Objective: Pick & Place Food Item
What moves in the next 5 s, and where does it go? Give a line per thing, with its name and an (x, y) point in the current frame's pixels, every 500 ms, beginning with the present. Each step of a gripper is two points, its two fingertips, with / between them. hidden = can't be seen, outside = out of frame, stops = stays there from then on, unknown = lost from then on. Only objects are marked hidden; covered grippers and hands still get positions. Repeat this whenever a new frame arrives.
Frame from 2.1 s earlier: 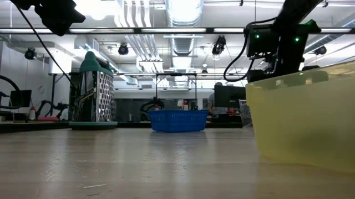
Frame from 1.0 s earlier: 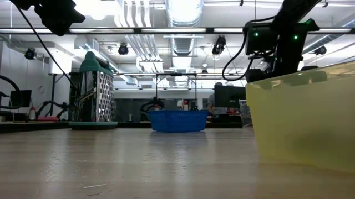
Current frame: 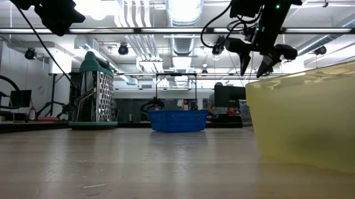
robot's right gripper: (241, 76)/(255, 77) (237, 78)/(251, 82) (225, 60)/(238, 69) (242, 43)/(258, 59) (251, 61)/(270, 75) (265, 80)/(286, 88) (262, 89)/(283, 96) (271, 125)/(291, 126) (273, 134)/(292, 133) (278, 133)/(286, 133) (281, 133)/(282, 133)

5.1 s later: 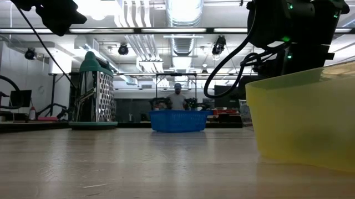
bread slice: hidden hidden (244, 81) (228, 70) (207, 56) (187, 42) (181, 60) (179, 86) (176, 112) hidden hidden
robot's right gripper: (281, 133)/(282, 133) (280, 130)/(280, 130) (246, 95)/(247, 95) (203, 36)/(203, 36) (194, 36)/(194, 37) (183, 40)/(183, 40) (171, 59)/(172, 59) (171, 93)/(172, 93) (169, 111)/(169, 111) (167, 115)/(167, 115) (180, 123)/(181, 123)

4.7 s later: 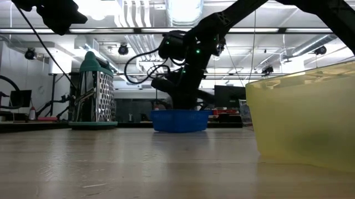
robot's right gripper: (173, 119)/(174, 119) (181, 123)/(181, 123) (179, 123)/(183, 123) (177, 123)/(186, 123) (176, 122)/(186, 124) (169, 111)/(177, 113) (176, 94)/(182, 95) (202, 61)/(209, 63) (224, 21)/(232, 27) outside (327, 4)/(339, 8)

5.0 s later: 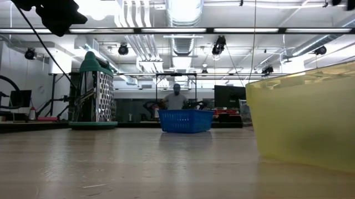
robot's right gripper: (335, 5)/(348, 8) outside outside outside outside outside outside outside outside outside outside

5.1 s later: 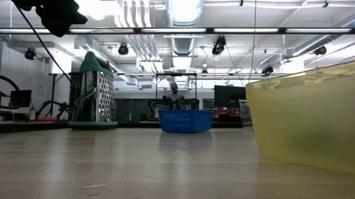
bread slice: hidden hidden hidden hidden hidden hidden hidden (289, 37) (281, 16) (252, 6) (230, 22)
robot's left gripper: (86, 21)/(78, 10) (86, 21)/(78, 10) (86, 21)/(78, 10) (86, 21)/(78, 10) (87, 21)/(80, 10) (90, 22)/(84, 12) (90, 22)/(84, 12) (90, 22)/(84, 12) (91, 22)/(85, 13) stops
robot's right gripper: outside outside outside outside outside outside (328, 85)/(329, 86) (293, 25)/(293, 26) (286, 5)/(287, 6) outside (223, 13)/(224, 13)

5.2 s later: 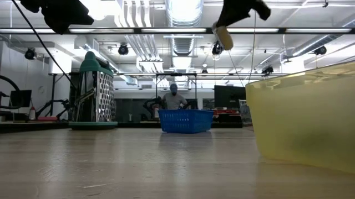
bread slice: (223, 36) (204, 65) (191, 92) (189, 106) hidden hidden hidden hidden hidden hidden hidden
blue plastic basket: (186, 121) (186, 121) (186, 121) (188, 121) (194, 121) (196, 121) stops
robot's right gripper: (218, 27)/(218, 27) (193, 56)/(193, 56) (187, 86)/(187, 86) (181, 102)/(181, 102) (182, 117)/(183, 117) (181, 121)/(182, 121) (179, 121)/(183, 120) (178, 121)/(185, 120) (178, 116)/(184, 116) (176, 86)/(181, 88) (172, 42)/(176, 53)

